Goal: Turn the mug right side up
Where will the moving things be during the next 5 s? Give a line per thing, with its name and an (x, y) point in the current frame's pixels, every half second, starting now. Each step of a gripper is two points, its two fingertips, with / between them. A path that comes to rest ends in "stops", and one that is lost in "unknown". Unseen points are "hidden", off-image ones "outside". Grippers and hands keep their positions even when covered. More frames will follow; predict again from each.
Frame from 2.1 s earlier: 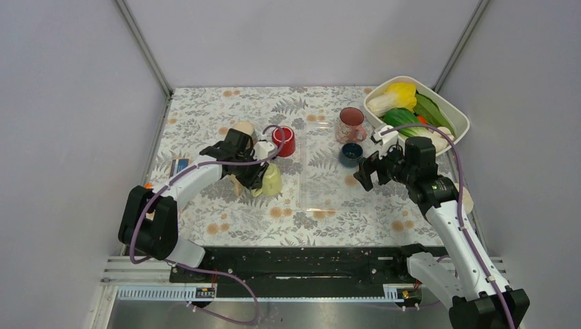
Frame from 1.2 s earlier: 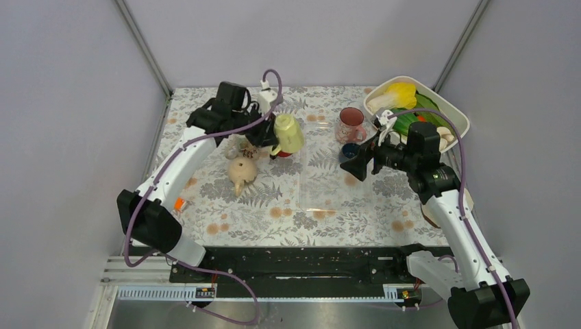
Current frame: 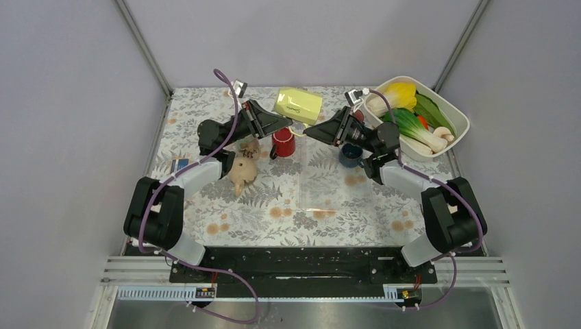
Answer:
yellow-green mug: (299, 106) (302, 105) (303, 105) (307, 105) (329, 122) (343, 157) (352, 178) (358, 182) (357, 179) stops
robot's left gripper: (292, 119)/(292, 119) (298, 120)/(297, 120) (300, 120)/(299, 120) (302, 128)/(302, 130) (261, 117)/(271, 120) (220, 142)/(238, 147) (217, 153)/(235, 161) (217, 153)/(235, 162) (217, 153)/(235, 162) (217, 154)/(236, 163) (229, 163)/(248, 175)
robot's right gripper: (305, 130)/(304, 130) (302, 128)/(300, 129) (301, 127)/(300, 128) (305, 127)/(305, 128) (332, 147)/(334, 146) (356, 188)/(358, 185) (368, 196)/(370, 193) (372, 196)/(375, 193) (371, 194)/(374, 191) (368, 188)/(380, 173) (362, 177)/(382, 155)

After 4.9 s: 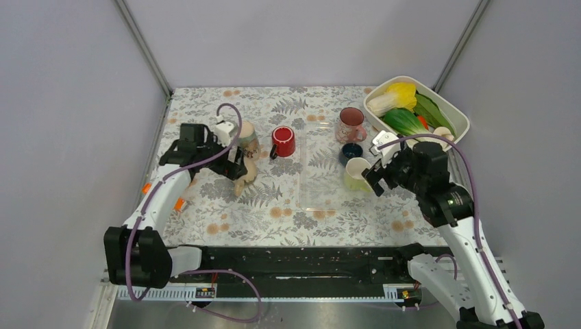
round tan mug: (241, 172) (241, 172) (241, 172) (247, 169) (258, 163) (272, 140) (285, 99) (297, 109) (300, 109) stops
robot's left gripper: (227, 160)/(246, 171) (221, 173)/(241, 183) (226, 182)/(240, 189) (234, 186)/(236, 187) (242, 180)/(245, 181) (262, 151)/(264, 151) (283, 114)/(283, 113) (293, 127)/(292, 125) (296, 126)/(296, 125) (299, 129)/(299, 128) (300, 130)/(300, 129)
robot's right gripper: (364, 176)/(385, 154) (351, 182)/(369, 161) (348, 186)/(365, 165) (348, 186)/(364, 165) (339, 188)/(354, 168) (321, 162)/(325, 151) (307, 149)/(309, 146) (301, 134)/(302, 135) stops

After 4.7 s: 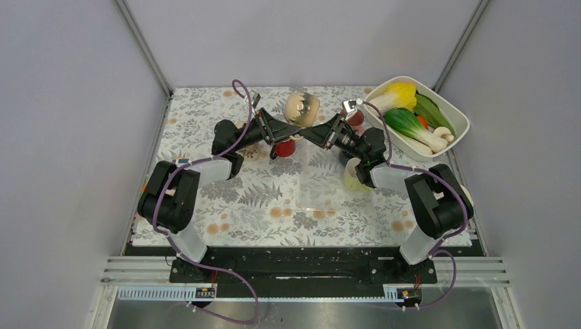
round tan mug: (301, 111) (302, 114) (303, 117) (303, 114) (302, 111) (302, 111) (300, 113) (299, 117) (300, 120) (299, 121) (295, 122)
robot's left gripper: (300, 129)/(300, 128) (301, 132)/(301, 131) (302, 137)/(302, 136) (303, 135)/(303, 134) (305, 133)/(305, 132) (307, 133)/(307, 132) (313, 141)/(313, 139) (311, 147)/(312, 143) (309, 148)/(311, 143) stops
robot's right gripper: (300, 131)/(300, 132) (301, 132)/(302, 133) (304, 137)/(305, 137) (305, 132)/(306, 134) (307, 129)/(307, 131) (308, 128)/(308, 130) (311, 126)/(311, 128) (311, 130)/(312, 132) (313, 130)/(314, 131) (311, 132)/(312, 133) (302, 139)/(302, 140)

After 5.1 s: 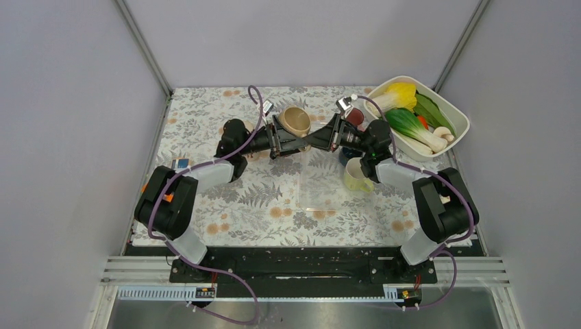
round tan mug: (294, 123) (294, 115) (310, 112) (313, 118) (315, 125) (315, 126) stops
robot's left gripper: (304, 147)/(307, 142) (300, 139)/(301, 135) (282, 125)/(287, 124) (245, 138)/(257, 141) (236, 146)/(250, 155) (237, 147)/(250, 155) (238, 148)/(250, 157) (238, 148)/(250, 157) (237, 148)/(250, 156) (225, 133)/(242, 145) (227, 143)/(238, 152)
robot's right gripper: (302, 139)/(301, 140) (302, 129)/(303, 130) (312, 124)/(314, 125) (316, 128)/(319, 129) (316, 133)/(319, 134) (316, 134)/(319, 135) (314, 133)/(319, 134) (315, 130)/(325, 132) (314, 136)/(325, 137) (320, 144)/(336, 127) (328, 164)/(343, 143)

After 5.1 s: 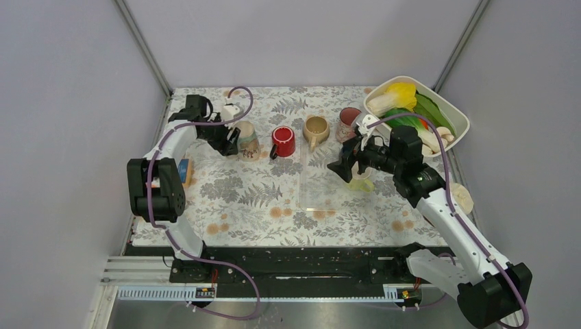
tall patterned cream mug: (245, 140) (246, 140) (246, 130) (245, 105) (252, 79) (275, 97) (282, 100) (293, 103) (294, 103) (294, 103) (300, 95)
robot's left gripper: (228, 143)/(238, 152) (233, 146)/(239, 153) (237, 148)/(239, 150) (237, 110)/(239, 111) (251, 92)/(252, 91) (273, 113)/(273, 112) (279, 113)/(279, 113) (290, 120)/(290, 119) (294, 122)/(294, 121) (296, 122)/(296, 122) (303, 130)/(305, 130)
robot's right gripper: (328, 165)/(342, 144) (328, 167)/(342, 146) (326, 166)/(340, 145) (315, 148)/(325, 134) (304, 121)/(307, 119) (297, 124)/(299, 123) (292, 127)/(294, 128) (291, 126)/(292, 127) (299, 121)/(299, 123) (301, 120)/(301, 121) (311, 111)/(310, 112)

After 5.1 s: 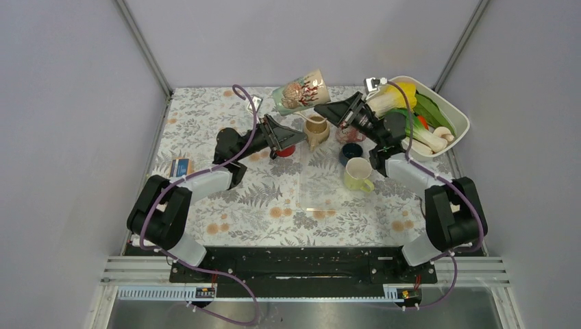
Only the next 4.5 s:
tall patterned cream mug: (301, 94) (312, 107) (323, 129) (323, 149) (322, 153) (319, 152) (319, 150) (319, 144) stops
robot's left gripper: (305, 133)/(307, 134) (294, 128)/(297, 131) (261, 123)/(274, 136) (237, 145)/(253, 153) stops
robot's right gripper: (315, 106)/(315, 107) (324, 123)/(326, 120) (336, 147)/(340, 145) (330, 162)/(335, 160) (329, 168)/(333, 166) (326, 165)/(330, 163) (326, 163)/(331, 161) (326, 158)/(330, 156) (326, 154)/(331, 152) (326, 146)/(342, 138)

